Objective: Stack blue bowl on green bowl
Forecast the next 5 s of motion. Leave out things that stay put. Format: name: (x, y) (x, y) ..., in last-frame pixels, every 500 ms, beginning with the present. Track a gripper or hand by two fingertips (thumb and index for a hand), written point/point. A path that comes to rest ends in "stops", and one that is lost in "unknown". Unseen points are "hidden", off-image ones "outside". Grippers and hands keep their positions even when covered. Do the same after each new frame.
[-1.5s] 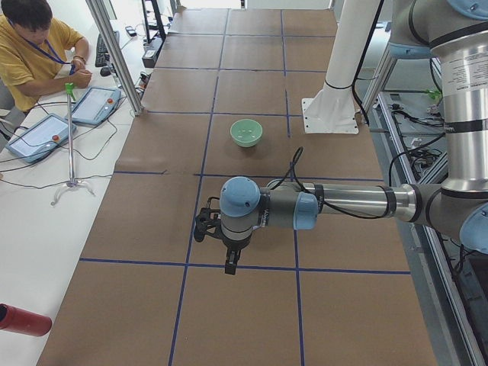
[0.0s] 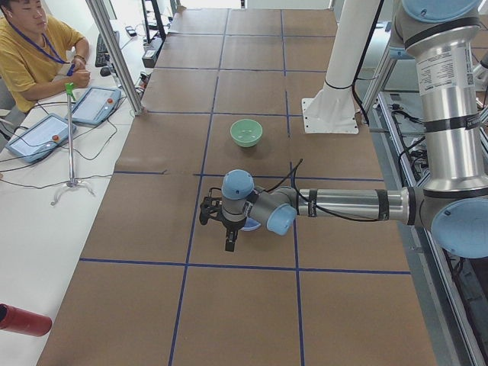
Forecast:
blue bowl: (246, 218) (246, 218) (246, 218) (245, 199) (244, 173) (243, 131) (243, 128) (243, 129) (242, 129) hidden hidden
robot gripper: (230, 251)/(230, 244) (240, 245)/(240, 237) (243, 239)/(243, 231) (244, 217)/(244, 210) (245, 188)/(245, 183) (250, 142)/(248, 138) (250, 139)/(248, 135) (251, 139)/(247, 135) (249, 143)/(245, 139) (243, 154)/(241, 148) (237, 164)/(237, 157)
human hand on the left: (82, 71)/(90, 74) (82, 71)/(90, 74) (82, 71)/(89, 74) (80, 68)/(87, 71) (75, 61)/(82, 63) (34, 25)/(38, 14) stops

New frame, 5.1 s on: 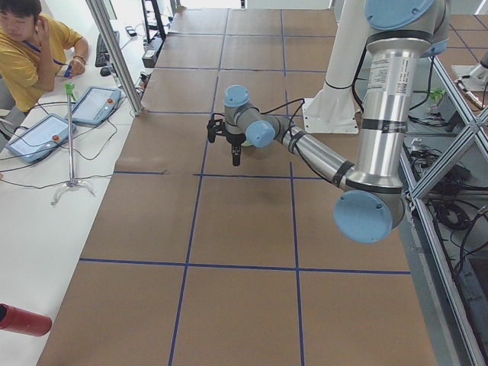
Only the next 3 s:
robot gripper: (236, 165)/(236, 159) (219, 216)/(221, 211) (222, 241)/(225, 235) (229, 262)/(231, 256) (233, 275)/(235, 269) stops
human hand on the left: (36, 27)/(39, 16) (45, 35)/(48, 25) (48, 35)/(52, 29) (50, 33)/(56, 31) (52, 32)/(58, 32) outside outside

